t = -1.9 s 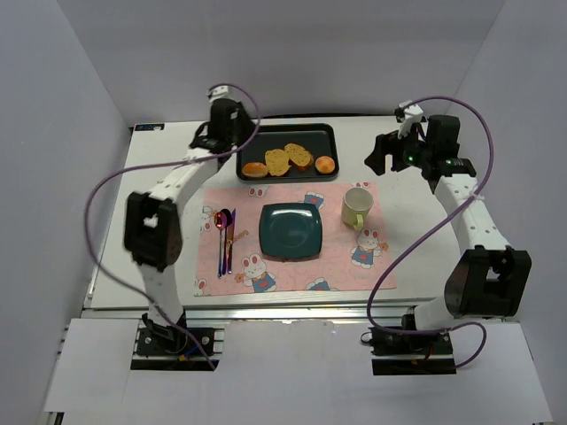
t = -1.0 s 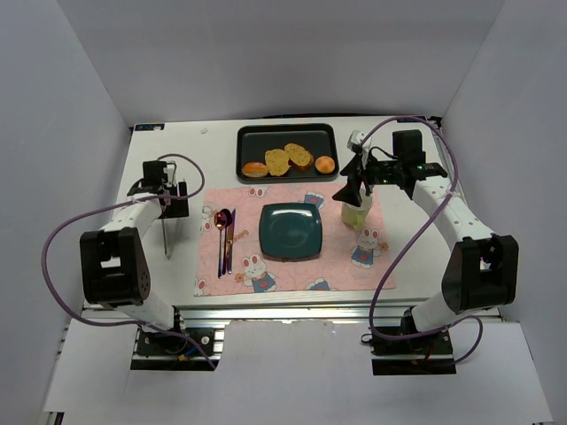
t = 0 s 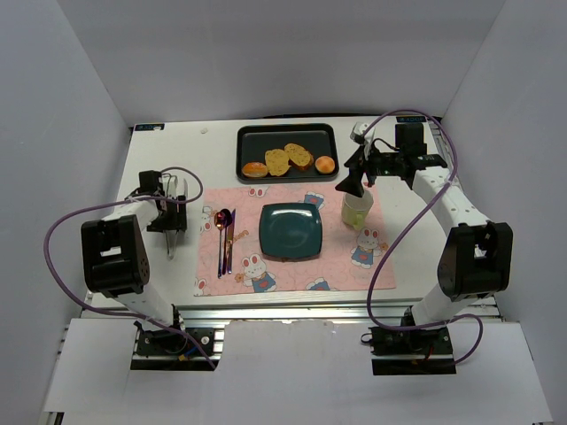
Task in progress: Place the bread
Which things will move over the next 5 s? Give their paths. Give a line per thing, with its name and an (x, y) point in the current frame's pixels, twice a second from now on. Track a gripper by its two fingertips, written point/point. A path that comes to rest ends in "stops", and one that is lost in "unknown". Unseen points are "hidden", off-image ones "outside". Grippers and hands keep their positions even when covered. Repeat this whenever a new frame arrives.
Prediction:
metal tongs: (173, 217) (171, 216) (210, 169) (255, 145) (286, 157) (298, 167) stops
robot's left gripper: (163, 230)/(183, 229) (170, 226)/(173, 226) (205, 182)/(208, 181) (263, 155)/(267, 153) (291, 168)/(298, 165) (295, 176)/(303, 173) (294, 178)/(302, 176) (295, 175)/(303, 173) (295, 171)/(304, 168) (294, 175)/(302, 172) (293, 176)/(302, 173)
robot's right gripper: (335, 187)/(344, 165) (338, 186)/(347, 165) (339, 186)/(348, 165) (339, 182)/(349, 161) (342, 179)/(353, 159) stops

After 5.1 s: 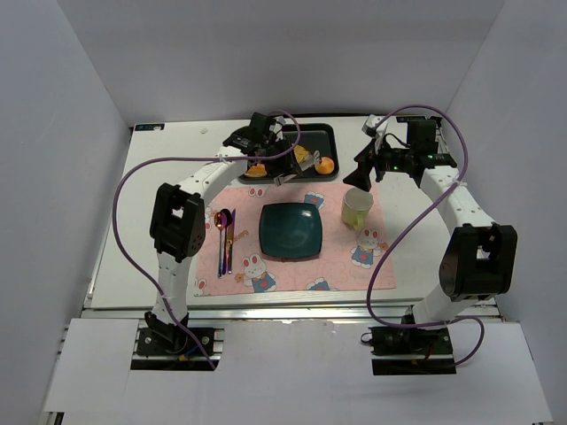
metal tongs: (298, 168) (298, 169) (298, 175) (300, 175) (302, 175) (304, 175) (304, 175) (304, 174) (298, 170) (298, 166) (291, 178)
round orange bun: (324, 166) (324, 166) (324, 166) (324, 166) (325, 166) (327, 166) (326, 163) (325, 162) (321, 160) (320, 155) (318, 164)
robot's left gripper: (293, 176)/(302, 173) (293, 177)/(302, 174) (294, 182)/(303, 179) (297, 185)/(305, 181) (300, 186)/(307, 181) (301, 185)/(308, 181) (305, 183)/(309, 181) (306, 182)/(309, 180) (299, 178)/(302, 176) (299, 175)/(301, 173) (296, 173)/(299, 171)

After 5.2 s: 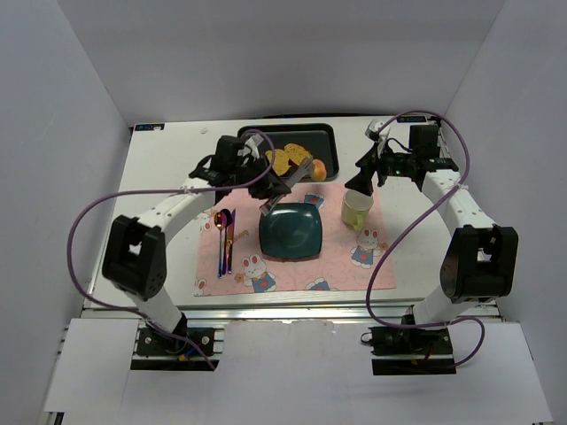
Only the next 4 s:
metal tongs: (287, 186) (272, 219) (268, 224) (263, 228) (254, 224) (217, 205) (181, 197) (175, 208) (175, 214)
round orange bun: (317, 170) (308, 204) (303, 211) (299, 217) (295, 218) stops
robot's left gripper: (287, 193)/(290, 191) (272, 227)/(275, 225) (268, 238)/(271, 236) (261, 237)/(267, 234) (251, 230)/(257, 227) (220, 212)/(220, 212) (177, 198)/(177, 198) (172, 221)/(184, 219) (157, 213)/(182, 206)

